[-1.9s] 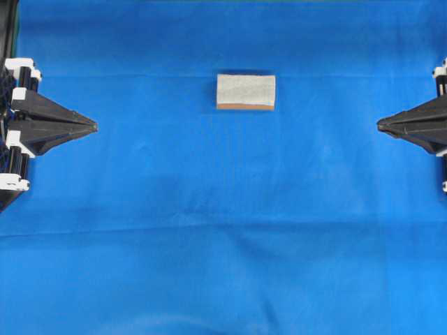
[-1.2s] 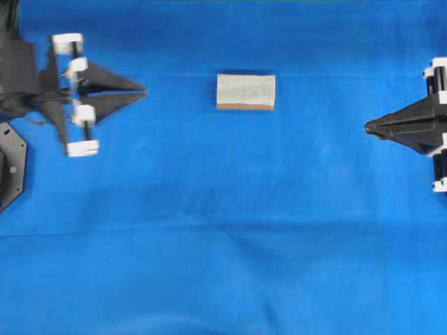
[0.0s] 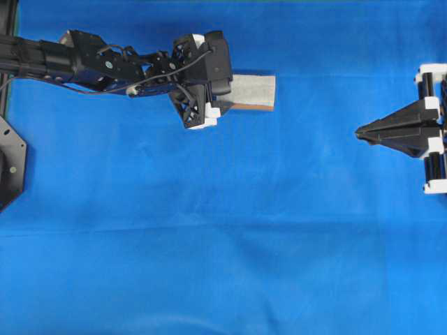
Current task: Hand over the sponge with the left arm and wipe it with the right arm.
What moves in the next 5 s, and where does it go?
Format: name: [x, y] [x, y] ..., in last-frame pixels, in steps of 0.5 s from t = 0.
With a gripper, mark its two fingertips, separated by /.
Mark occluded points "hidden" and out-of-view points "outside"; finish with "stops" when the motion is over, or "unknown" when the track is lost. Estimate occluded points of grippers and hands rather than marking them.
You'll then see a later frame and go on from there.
grey and orange sponge: [246, 92] [244, 91] [243, 103] [241, 126] [240, 149] [239, 153] [236, 152] [234, 152] [238, 149] [246, 147] [250, 153]
robot's left gripper: [228, 66]/[234, 109] [228, 71]/[234, 107] [224, 85]/[226, 99] [226, 137]/[227, 152] [224, 141]/[224, 156] [223, 141]/[223, 156] [223, 142]/[223, 156] [224, 144]/[224, 156] [226, 134]/[225, 171] [192, 122]/[191, 174] [178, 119]/[176, 172]
robot's right gripper: [363, 142]/[362, 126] [359, 144]/[358, 128] [359, 144]/[358, 128] [351, 140]/[350, 125] [318, 148]/[317, 115] [264, 171]/[264, 119] [245, 173]/[248, 126] [247, 164]/[248, 136] [249, 161]/[249, 138] [265, 159]/[266, 136] [264, 165]/[265, 144]

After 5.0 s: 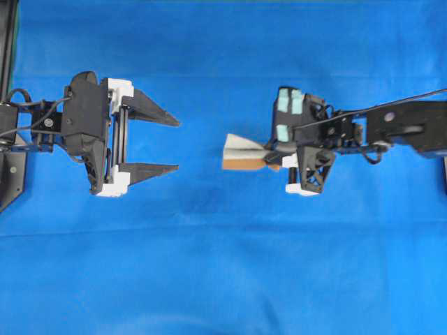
grey and orange sponge: [250, 154] [247, 154] [245, 146] [243, 138] [244, 127] [247, 115] [250, 103] [243, 176] [243, 175] [246, 149] [247, 134]
robot's right gripper: [264, 165]/[265, 145] [261, 157]/[263, 138] [270, 92]/[276, 74] [260, 137]/[263, 118] [261, 206]/[261, 186] [264, 126]/[267, 108] [268, 105]/[273, 87] [260, 199]/[260, 180] [260, 191]/[261, 172] [264, 131]/[267, 112] [262, 146]/[265, 127]

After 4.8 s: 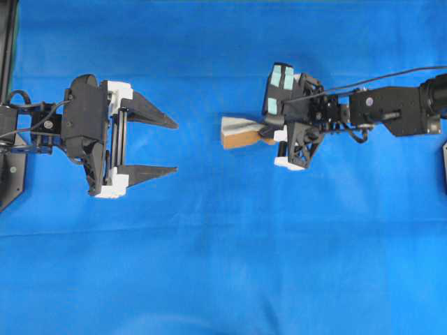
robot's left gripper: [176, 122]/[174, 175] [176, 122]/[174, 175] [176, 122]/[174, 175] [176, 122]/[174, 175] [176, 122]/[174, 174] [137, 113]/[134, 168] [72, 112]/[66, 168] [62, 119]/[54, 173] [62, 119]/[54, 173] [62, 115]/[56, 169] unknown
robot's right gripper: [263, 141]/[266, 123] [261, 149]/[264, 129] [260, 168]/[264, 126] [267, 154]/[271, 105] [272, 154]/[276, 105] [323, 142]/[327, 87] [393, 143]/[396, 89] [403, 149]/[405, 98] stops

